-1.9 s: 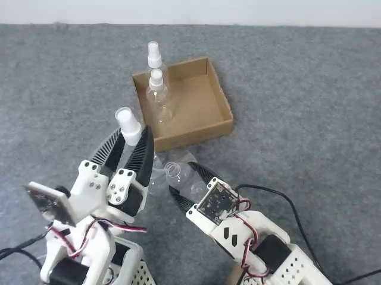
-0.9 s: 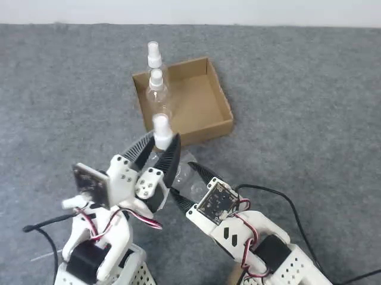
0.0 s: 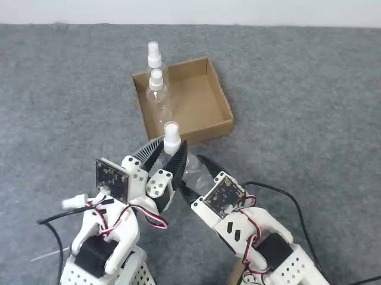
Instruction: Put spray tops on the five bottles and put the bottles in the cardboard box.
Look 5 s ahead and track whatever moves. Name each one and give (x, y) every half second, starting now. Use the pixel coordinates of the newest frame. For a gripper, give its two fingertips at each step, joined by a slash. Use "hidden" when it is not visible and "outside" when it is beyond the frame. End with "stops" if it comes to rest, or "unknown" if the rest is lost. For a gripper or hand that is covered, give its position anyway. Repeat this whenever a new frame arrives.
white spray top: (172, 140) (172, 140) (172, 141) (172, 148) (174, 148) (176, 150) (178, 150) (180, 151) (184, 153) (189, 155) (194, 158)
left gripper: (165, 136)/(186, 140) (165, 137)/(186, 140) (165, 137)/(186, 141) (163, 142)/(191, 145) (160, 137)/(185, 144) (148, 131)/(175, 137) (147, 132)/(173, 137) (146, 134)/(171, 138) (148, 135)/(173, 139) (155, 137)/(179, 142) (161, 139)/(186, 145)
right gripper: (178, 179)/(196, 154) (180, 176)/(199, 152) (180, 176)/(199, 152) (182, 174)/(202, 150) stops

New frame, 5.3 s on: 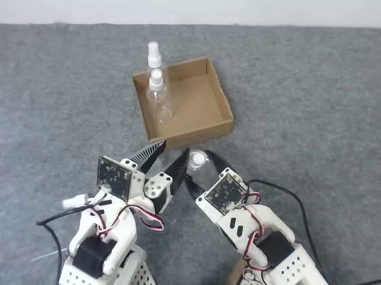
white spray top: (198, 160) (199, 164) (201, 167) (202, 170) (202, 170) (204, 169) (217, 160) (222, 161) (224, 160) (228, 155) (219, 144)
clear plastic bottle: (199, 167) (198, 166) (197, 164) (196, 163) (196, 163) (199, 162) (212, 155) (218, 157) (219, 152) (220, 143) (213, 136)
left gripper: (166, 140)/(189, 147) (157, 139)/(179, 145) (148, 138)/(168, 142) (133, 137)/(152, 139) (102, 136)/(121, 134) (103, 142)/(121, 139) (104, 143)/(123, 141) (98, 144)/(116, 142) (96, 144)/(114, 141) (94, 144)/(112, 141) (87, 142)/(105, 139)
right gripper: (183, 172)/(204, 150) (182, 172)/(203, 149) (181, 171)/(203, 149) (181, 171)/(202, 149) (181, 171)/(202, 149) (184, 169)/(205, 148) (197, 159)/(221, 140) (203, 162)/(227, 144) (204, 158)/(228, 140) (204, 151)/(231, 131) (196, 144)/(223, 123)

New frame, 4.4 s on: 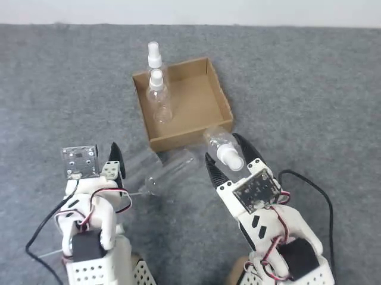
white spray top: (230, 157) (220, 146) (211, 135) (199, 124) (176, 115) (166, 112) hidden hidden hidden hidden (151, 107)
clear plastic bottle: (221, 145) (214, 137) (207, 130) (197, 123) (177, 119) (166, 117) (161, 118) (160, 119) hidden hidden (158, 122)
left gripper: (96, 144)/(114, 141) (89, 143)/(107, 139) (82, 141)/(100, 137) (76, 140)/(94, 135) stops
right gripper: (206, 152)/(233, 133) (198, 145)/(225, 125) (190, 138)/(217, 116) (180, 131)/(206, 109) (163, 125)/(187, 105) (153, 124)/(176, 106) (149, 125)/(172, 108) (148, 128)/(170, 110) (147, 130)/(170, 112) (145, 128)/(171, 112) (145, 123)/(173, 110)

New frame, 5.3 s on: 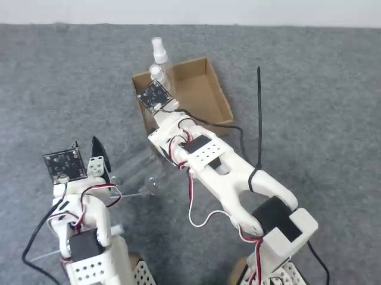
left gripper: (76, 140)/(94, 135) (76, 140)/(94, 135) (72, 141)/(90, 136) (68, 142)/(85, 136) (61, 144)/(78, 137) (51, 147)/(68, 138) (45, 150)/(61, 140) (40, 153)/(56, 142) stops
right gripper: (149, 125)/(175, 112) (149, 127)/(177, 113) (159, 125)/(187, 110) (169, 123)/(196, 107) (171, 134)/(197, 116) (162, 163)/(183, 142) (165, 179)/(173, 153) (163, 188)/(165, 158) (160, 188)/(162, 162) (167, 188)/(166, 165) (183, 185)/(183, 163)

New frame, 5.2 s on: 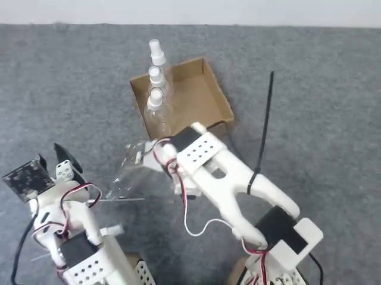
clear plastic bottle: hidden hidden hidden hidden hidden (221, 186) (223, 190) (224, 193) (225, 195) hidden hidden
right gripper: (189, 184)/(192, 162) (196, 181)/(206, 161) (208, 190)/(211, 169) (218, 197)/(217, 174) (221, 196)/(217, 174) (223, 197)/(221, 175) (223, 201)/(226, 179) (221, 203)/(229, 182) (220, 204)/(231, 184) (221, 203)/(233, 183) (221, 202)/(234, 181)

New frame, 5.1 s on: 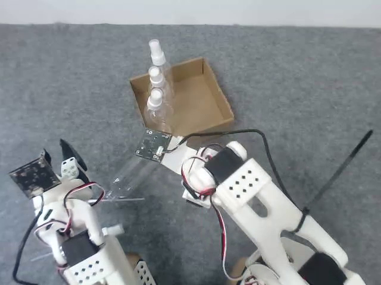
left gripper: (44, 148)/(61, 138) (45, 148)/(63, 138) (45, 147)/(64, 138) (37, 141)/(59, 133) (48, 142)/(74, 135) (70, 156)/(101, 151) (80, 165)/(114, 162) (78, 172)/(112, 169) (60, 189)/(90, 177) (56, 204)/(78, 184) (61, 213)/(80, 190)
right gripper: (221, 202)/(235, 181) (219, 200)/(232, 179) (217, 198)/(230, 178) (217, 198)/(230, 178) (219, 191)/(233, 171) (220, 190)/(234, 170) (221, 188)/(236, 169) stops

